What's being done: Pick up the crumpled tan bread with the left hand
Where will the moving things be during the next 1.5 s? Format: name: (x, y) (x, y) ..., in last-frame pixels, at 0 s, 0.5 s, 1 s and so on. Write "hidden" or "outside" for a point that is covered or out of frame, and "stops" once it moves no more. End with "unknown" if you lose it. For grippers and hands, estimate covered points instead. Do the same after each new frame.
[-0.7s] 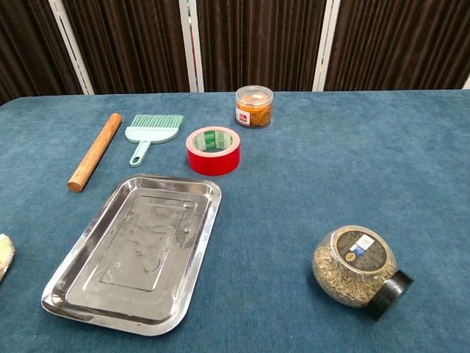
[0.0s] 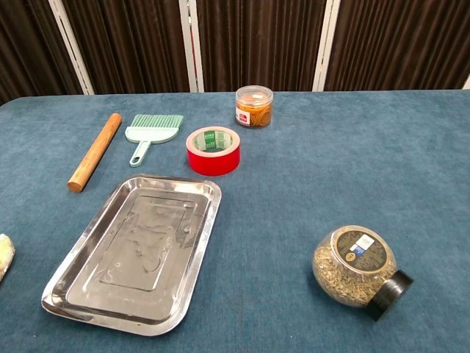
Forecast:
crumpled tan bread: (4, 256) (3, 256) (15, 217) (35, 160)

